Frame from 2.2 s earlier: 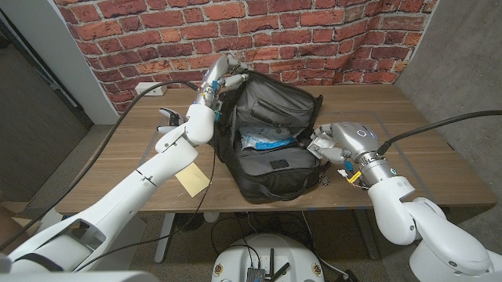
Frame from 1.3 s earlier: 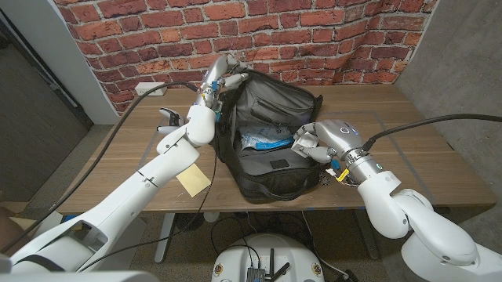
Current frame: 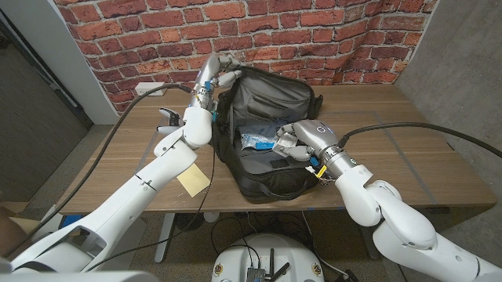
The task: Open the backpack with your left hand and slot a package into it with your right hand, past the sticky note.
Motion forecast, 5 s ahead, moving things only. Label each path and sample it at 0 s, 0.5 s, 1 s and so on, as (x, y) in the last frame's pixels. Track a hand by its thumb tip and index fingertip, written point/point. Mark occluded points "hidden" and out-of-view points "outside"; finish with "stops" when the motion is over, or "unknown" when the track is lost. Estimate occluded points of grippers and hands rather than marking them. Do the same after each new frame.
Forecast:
small white box: (285, 144) (281, 144) (278, 145) (277, 146) (276, 147) (275, 148) stops
right hand: (283, 150)/(277, 136) (279, 150)/(273, 135) (276, 150)/(270, 135) (274, 151)/(269, 136) (273, 152)/(268, 137) (273, 154)/(267, 137) (272, 157)/(264, 137) (271, 161)/(263, 136) (275, 161)/(267, 135) (278, 162)/(271, 135) (281, 163)/(277, 134)

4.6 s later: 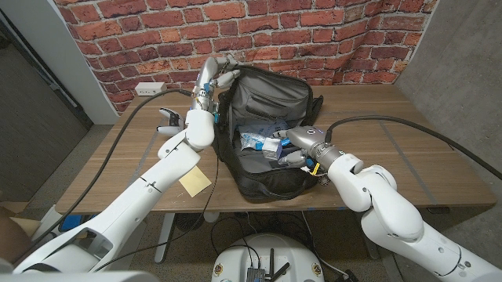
left hand: (238, 72)/(242, 64) (238, 72)/(242, 64) (239, 74)/(242, 67) (239, 78)/(242, 70) (239, 81)/(242, 73) (237, 83)/(241, 75) (236, 85)/(240, 77) (237, 89)/(241, 83) (237, 93)/(242, 87) (239, 96)/(244, 90) (239, 98)/(246, 92)
right hand: (278, 162)/(272, 135) (282, 163)/(278, 134) (287, 162)/(285, 134) (297, 159)/(295, 133) (306, 157)/(306, 131) (314, 155)/(316, 129) (322, 147)/(327, 124) (326, 141)/(332, 119) (327, 135)/(333, 114) (327, 129)/(333, 110) (326, 125)/(332, 107)

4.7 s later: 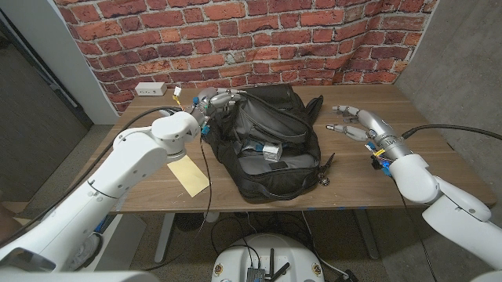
left hand: (239, 97)/(246, 92) (239, 98)/(246, 93) (239, 100)/(247, 94) (238, 101)/(247, 95) (240, 101)/(249, 94) (242, 100)/(252, 94) (242, 97)/(252, 93) (242, 94)/(251, 89) (241, 91)/(251, 85) (240, 87)/(248, 81) (238, 84)/(243, 78)
right hand: (326, 126)/(333, 108) (326, 123)/(332, 105) (325, 121)/(331, 103) (325, 118)/(330, 100) (324, 116)/(330, 99) (324, 116)/(329, 99) (324, 116)/(329, 99) (323, 116)/(329, 99) (324, 115)/(330, 99) (326, 113)/(332, 97) (328, 109)/(334, 94)

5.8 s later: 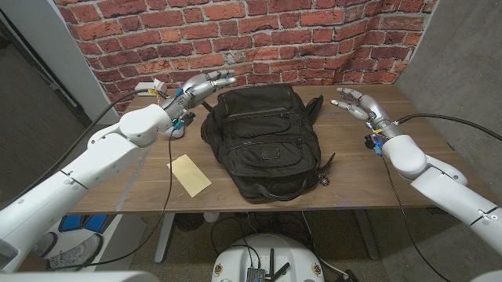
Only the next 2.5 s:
left hand: (235, 80)/(234, 72) (226, 76)/(221, 67) (217, 73)/(209, 63) (211, 74)/(201, 67) (207, 77)/(200, 72) (203, 79)/(196, 75)
right hand: (331, 102)/(337, 89) (331, 97)/(337, 86) (333, 92)/(336, 84) (336, 88)/(338, 81) (340, 79)/(337, 83) (338, 78)/(334, 82)

